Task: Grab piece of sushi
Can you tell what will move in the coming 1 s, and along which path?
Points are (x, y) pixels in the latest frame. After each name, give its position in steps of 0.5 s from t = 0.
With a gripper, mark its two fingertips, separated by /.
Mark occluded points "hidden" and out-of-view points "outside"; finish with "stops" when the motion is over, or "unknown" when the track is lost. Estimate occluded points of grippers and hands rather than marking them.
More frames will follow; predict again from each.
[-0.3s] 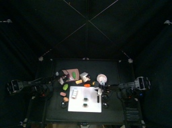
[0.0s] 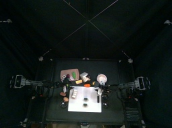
robot's left gripper: (72, 81)/(73, 86) (82, 94)/(81, 100) (85, 97)/(85, 103)

